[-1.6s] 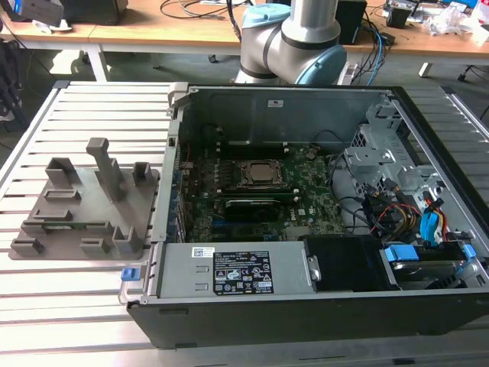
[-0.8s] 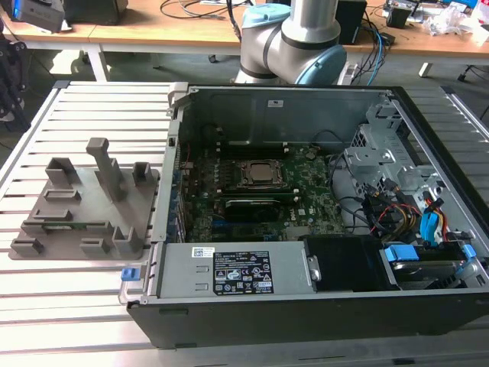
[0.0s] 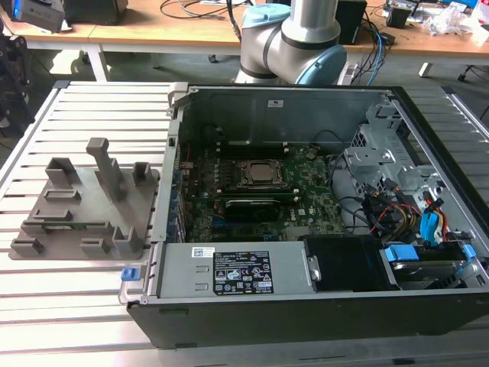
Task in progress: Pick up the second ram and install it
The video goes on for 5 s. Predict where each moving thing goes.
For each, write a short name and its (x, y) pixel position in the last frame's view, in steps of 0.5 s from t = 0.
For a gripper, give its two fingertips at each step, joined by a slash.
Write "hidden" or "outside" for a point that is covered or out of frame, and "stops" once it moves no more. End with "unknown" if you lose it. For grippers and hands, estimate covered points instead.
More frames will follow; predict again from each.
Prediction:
gripper: (8, 132)/outside (9, 131)/outside (11, 134)/(0, 147) (15, 140)/(5, 153) (18, 145)/(8, 158) (20, 147)/(10, 161) (22, 149)/(12, 163) (24, 153)/(14, 166) (25, 155)/(16, 168) (27, 157)/(18, 171) (28, 159)/(19, 172)

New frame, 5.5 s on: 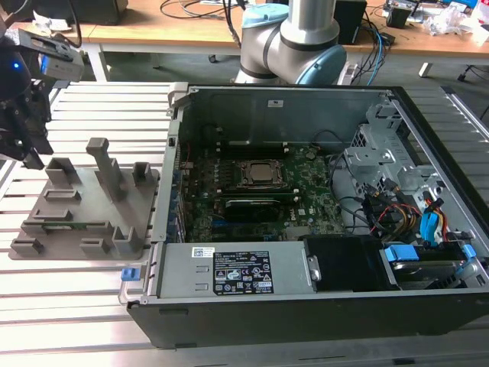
gripper: (30, 161)/(21, 175) (32, 164)/(23, 177) (33, 166)/(24, 179) (35, 169)/(26, 182) (36, 170)/(28, 184) (38, 172)/(29, 186) (39, 175)/(31, 188) (41, 177)/(32, 190) (42, 178)/(33, 191) (43, 180)/(35, 193) (44, 182)/(36, 195)

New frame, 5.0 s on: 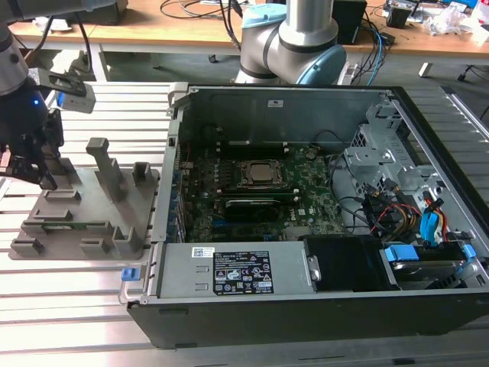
gripper: (44, 182)/(36, 195) (45, 183)/(37, 196) (46, 184)/(38, 198) (47, 187)/(40, 200) (46, 194)/(38, 207) (48, 201)/(40, 214) (51, 205)/(43, 218) (52, 207)/(44, 220) (54, 210)/(46, 223) (56, 215)/(49, 229) (58, 220)/(52, 233)

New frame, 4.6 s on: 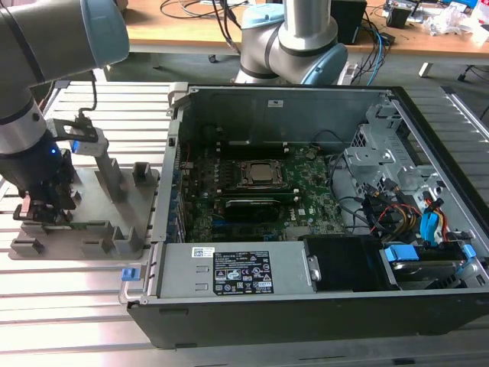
gripper: (56, 216)/(50, 230) (58, 221)/(53, 235) (59, 225)/(54, 239) (60, 226)/(54, 240) (60, 226)/(55, 240) (58, 232)/(57, 234) (58, 232)/(57, 234) (58, 232)/(57, 234) (57, 231)/(57, 234) (56, 229)/(55, 231) (54, 227)/(53, 229)

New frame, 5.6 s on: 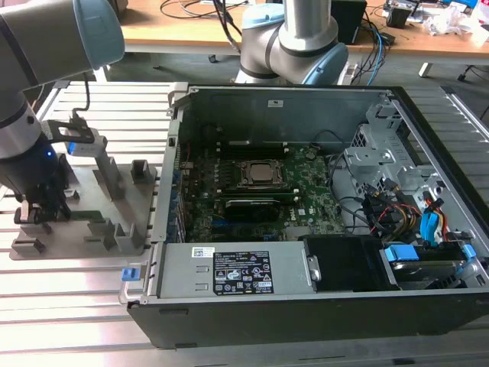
green RAM stick: (60, 216) (58, 214) (56, 212) (55, 209) (53, 206) (52, 204) (50, 202) (48, 198) (47, 196) (44, 192) (41, 186)
gripper: (51, 224)/(50, 226) (50, 222)/(49, 224) (48, 219)/(47, 221) (46, 217)/(45, 219) (44, 214)/(44, 216) (43, 212)/(42, 214) (41, 209)/(40, 212) (39, 207)/(38, 209) (37, 204)/(36, 206) (32, 198)/(31, 200) (30, 195)/(29, 197)

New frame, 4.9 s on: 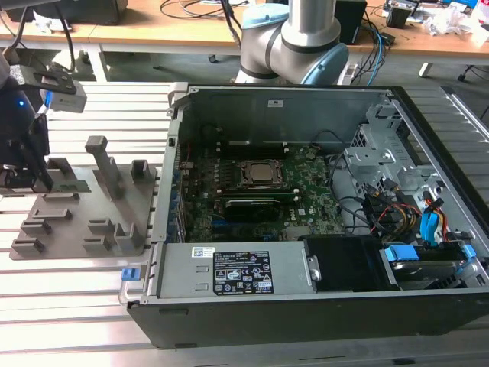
green RAM stick: (41, 187) (39, 183) (36, 180) (33, 175) (30, 171) (28, 167) (25, 163) (21, 157) (17, 151) (13, 144) (9, 138)
gripper: (30, 195)/(29, 197) (28, 192)/(27, 194) (25, 189)/(24, 191) (22, 184)/(21, 186) (19, 180)/(18, 182) (16, 176)/(15, 178) (13, 172)/(12, 174) (9, 167)/(8, 169) (6, 163)/(5, 165) (2, 156)/(0, 158) outside

